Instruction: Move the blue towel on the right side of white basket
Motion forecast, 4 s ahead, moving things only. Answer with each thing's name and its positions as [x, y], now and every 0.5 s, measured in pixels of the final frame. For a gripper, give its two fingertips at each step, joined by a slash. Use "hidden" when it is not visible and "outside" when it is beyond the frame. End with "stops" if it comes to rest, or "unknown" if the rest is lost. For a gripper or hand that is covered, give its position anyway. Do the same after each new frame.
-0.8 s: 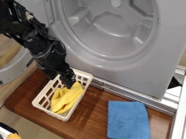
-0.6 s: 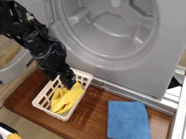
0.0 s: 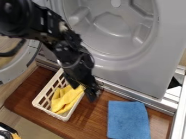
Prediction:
blue towel: [128, 120] [128, 120] [128, 120] [128, 120] [128, 120] [119, 118] [103, 112] [88, 106] [83, 105]
white plastic basket: [62, 93] [62, 93] [62, 93] [62, 93] [62, 93] [62, 93] [57, 92] [42, 90] [37, 90]
yellow cloth: [67, 97] [67, 97] [67, 97] [67, 97] [67, 97] [67, 97] [61, 96] [47, 93] [42, 93]
black robot gripper: [75, 89]/[91, 101] [99, 101]/[114, 116] [111, 106]/[125, 122] [114, 111]/[128, 128] [113, 113]/[127, 129] [104, 112]/[118, 127] [88, 108]/[102, 120] [72, 104]/[87, 114] [67, 103]/[83, 112]

